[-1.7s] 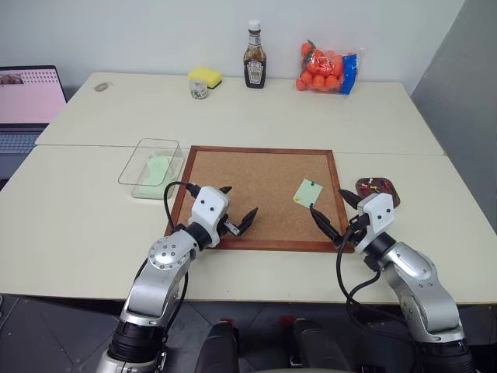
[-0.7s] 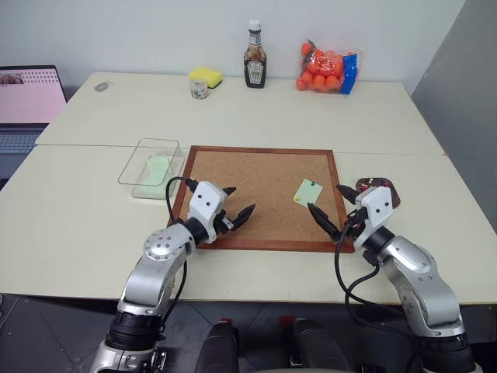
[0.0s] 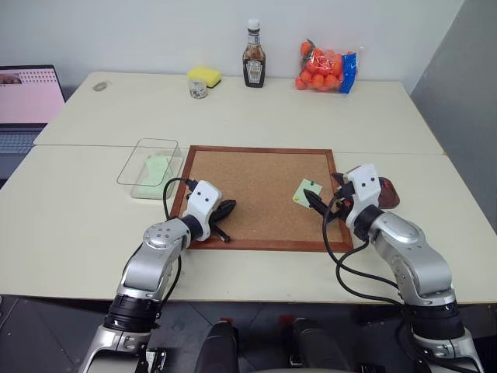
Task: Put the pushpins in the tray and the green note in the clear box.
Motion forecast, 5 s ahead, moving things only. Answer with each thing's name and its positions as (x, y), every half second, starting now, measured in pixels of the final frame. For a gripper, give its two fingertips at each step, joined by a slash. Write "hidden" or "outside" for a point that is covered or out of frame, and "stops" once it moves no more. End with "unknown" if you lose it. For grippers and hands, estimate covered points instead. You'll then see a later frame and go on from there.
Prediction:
green pushpin: (313, 183) (313, 183) (313, 183) (313, 183) (313, 183) hidden hidden hidden (384, 184) stops
right gripper: (331, 173)/(303, 189) (324, 176)/(300, 186) (319, 179)/(302, 184) (315, 181)/(309, 183) (315, 174)/(313, 176) (341, 164)/(338, 167) (372, 177)/(369, 179) (387, 180)/(377, 184) (353, 188)/(338, 196) (325, 197)/(312, 205) (319, 199)/(310, 205)

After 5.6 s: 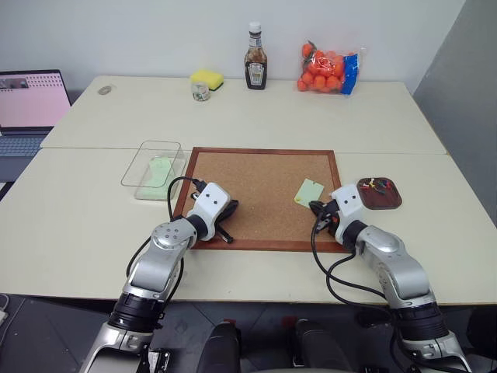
blue pushpin: (312, 205) hidden hidden hidden hidden hidden hidden (379, 193) stops
right gripper: (311, 202)/(309, 204) (314, 193)/(312, 195) (337, 182)/(334, 185) (373, 181)/(371, 184) (380, 186)/(373, 191) (368, 182)/(350, 189) (331, 186)/(310, 196) (301, 194)/(284, 205) (299, 194)/(289, 201) (297, 195)/(294, 198) (310, 178)/(308, 181)

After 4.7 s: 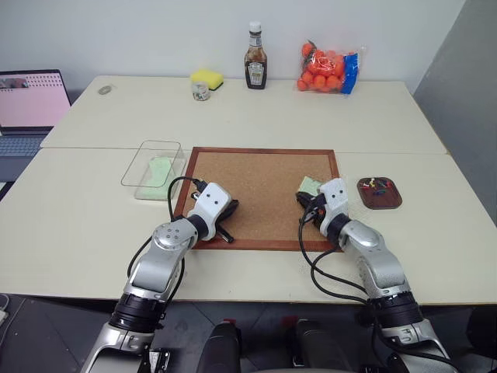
green paper note: (310, 189) hidden (310, 179) hidden hidden (284, 204) (281, 205) (277, 204) (273, 204) (273, 197) (273, 196)
left gripper: (237, 200)/(238, 203) (237, 200)/(238, 203) (248, 183)/(252, 190) (261, 174)/(271, 198) (277, 183)/(284, 210) (278, 193)/(284, 208) (278, 200)/(280, 207) (274, 202)/(276, 207) (271, 204)/(273, 207) (270, 197)/(272, 199) (270, 197)/(272, 199)
right gripper: (297, 192)/(296, 194) (318, 169)/(316, 172) (297, 176)/(296, 180) (281, 189)/(280, 192) (272, 196)/(271, 199) (271, 195)/(270, 197) (291, 187)/(290, 189) (327, 175)/(325, 177) (362, 163)/(360, 166) (380, 185)/(377, 187) (384, 182)/(374, 187)

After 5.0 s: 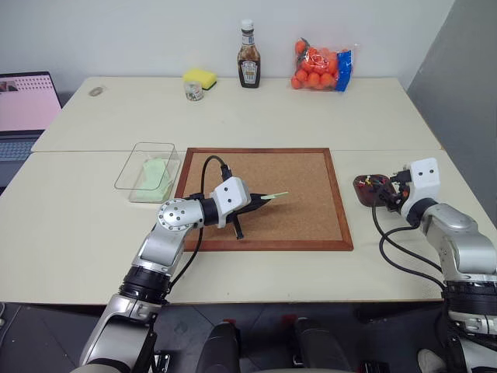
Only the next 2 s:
green paper note: (273, 196) (221, 166) (153, 154) (155, 164) (155, 173)
left gripper: (270, 197)/(272, 199) (218, 170)/(220, 173) (152, 160)/(155, 162) (148, 160)/(155, 165) (136, 154)/(152, 173)
right gripper: (384, 182)/(374, 187) (310, 170)/(297, 186) (230, 164)/(223, 188) (224, 163)/(217, 187) (227, 158)/(220, 182)

